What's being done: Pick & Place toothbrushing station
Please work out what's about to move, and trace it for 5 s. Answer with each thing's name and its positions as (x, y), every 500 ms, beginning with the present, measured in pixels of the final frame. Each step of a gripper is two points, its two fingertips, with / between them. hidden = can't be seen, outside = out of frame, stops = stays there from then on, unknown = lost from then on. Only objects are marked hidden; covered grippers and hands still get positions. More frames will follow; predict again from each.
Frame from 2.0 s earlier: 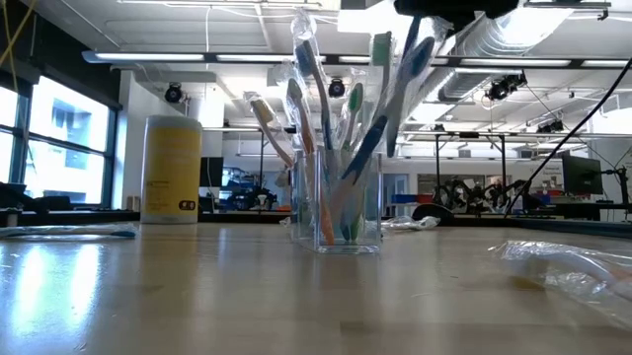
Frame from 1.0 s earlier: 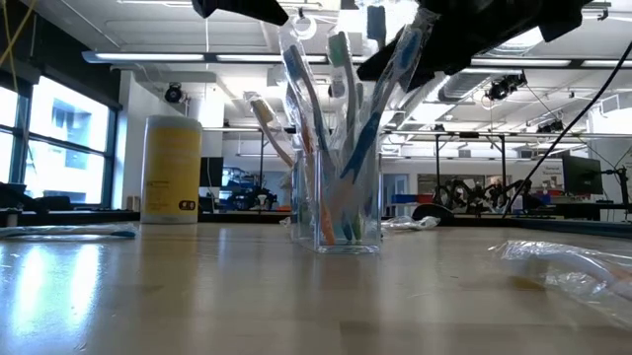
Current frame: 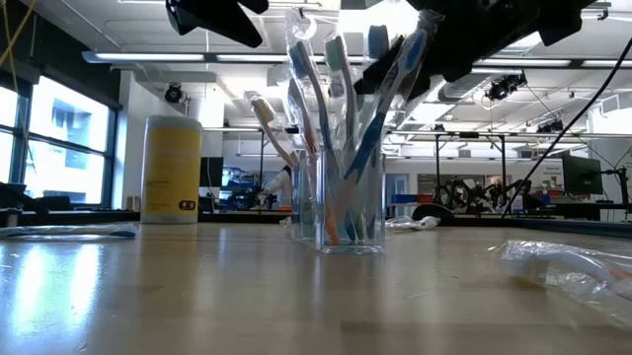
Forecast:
wrapped blue toothbrush: (65, 232) (65, 232) (65, 232) (65, 232) (63, 232) (72, 215) (117, 139) (168, 57) (199, 8) hidden hidden
robot's left gripper: (261, 43)/(266, 11) (184, 98)/(182, 86) (32, 154)/(7, 160) outside outside outside (87, 136)/(87, 136) (160, 36)/(160, 36) outside outside outside
robot's right gripper: (363, 80)/(355, 90) (400, 6)/(380, 37) outside outside outside outside/(424, 6) outside/(435, 10) outside/(436, 13) outside/(437, 15) outside outside

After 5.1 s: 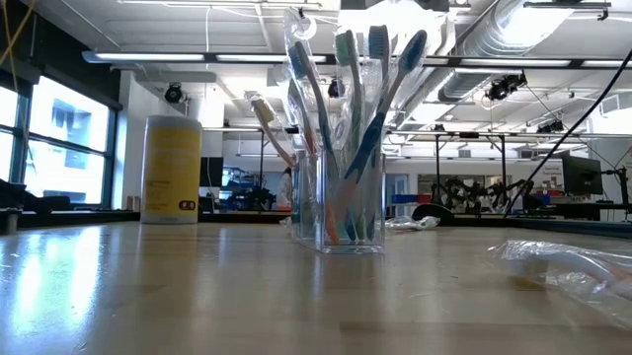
wrapped blue toothbrush: hidden hidden hidden hidden (338, 18) (345, 44) (348, 74) (332, 89) (340, 97) (342, 105) (351, 108)
robot's left gripper: outside outside outside outside outside outside (268, 8)/(268, 5) (265, 62)/(265, 62) (264, 63)/(264, 62) (263, 63)/(264, 62) (257, 62)/(257, 60)
robot's right gripper: outside outside outside outside outside outside (344, 9)/(343, 10) (324, 48)/(323, 49) (332, 59)/(329, 63) (337, 27)/(327, 49) outside/(399, 5)

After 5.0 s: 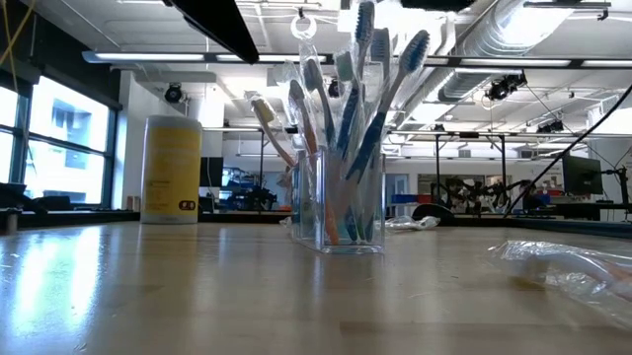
wrapped orange toothbrush: (585, 272) (585, 272) (585, 272) (587, 274) (589, 276) (591, 278) (486, 208) (419, 103) (394, 33) (379, 22) (366, 48)
robot's left gripper: (257, 62)/(257, 60) (220, 16)/(217, 9) outside outside outside outside outside (363, 36)/outside (347, 89)/(370, 50) (346, 94)/(367, 66) (357, 99)/(370, 79)
robot's right gripper: outside/(399, 5) (588, 45)/(530, 90) outside/(531, 38) outside/(556, 128) outside/(490, 232) (615, 353)/(531, 319) (519, 257)/(516, 256) (514, 151)/(511, 150) (466, 39)/(464, 39) (444, 63)/(442, 63) (446, 87)/(444, 87)

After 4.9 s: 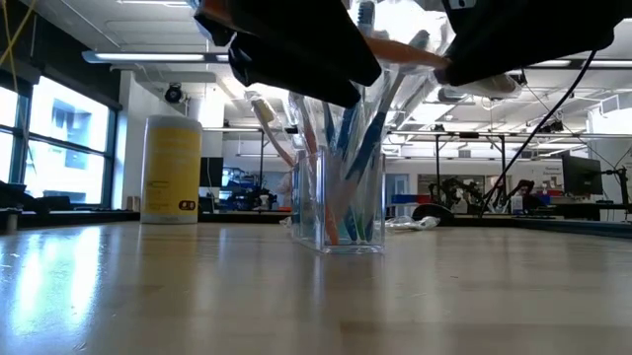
wrapped orange toothbrush: (363, 46) (375, 57) (376, 47) hidden hidden hidden hidden hidden hidden hidden hidden
robot's left gripper: (355, 100)/(372, 77) (363, 88)/(364, 85) (364, 82)/(365, 80) outside outside outside outside outside outside outside outside
robot's right gripper: (444, 82)/(442, 82) (453, 97)/(447, 97) (489, 63)/(451, 67) outside outside outside outside outside outside outside outside

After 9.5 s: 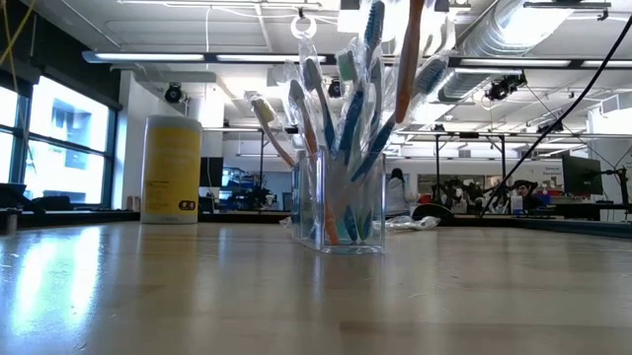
wrapped blue toothbrush: (371, 142) (371, 142) (371, 142) (371, 142) (371, 142) (371, 142) (371, 142) (364, 140) (349, 138) (343, 137) (343, 137)
wrapped blue toothbrush: (354, 108) (355, 108) (355, 108) (353, 107) (354, 107) (354, 107) (355, 108) (349, 110) (330, 110) (323, 110) (323, 110)
wrapped orange toothbrush: (414, 20) (415, 16) (416, 13) hidden (319, 8) (321, 29) (321, 65) (314, 105) (301, 124) (295, 133) (293, 133)
clear toothbrush holder: (340, 201) (340, 201) (340, 201) (340, 201) (340, 201) (340, 201) (339, 201) (332, 201) (319, 201) (314, 201) (314, 201)
robot's left gripper: outside outside outside outside outside outside outside (319, 34)/(319, 33) (308, 61)/(308, 60) (305, 75)/(302, 61) (293, 52)/(290, 35)
robot's right gripper: outside outside outside outside outside outside outside outside outside outside/(433, 12) (437, 50)/(438, 57)

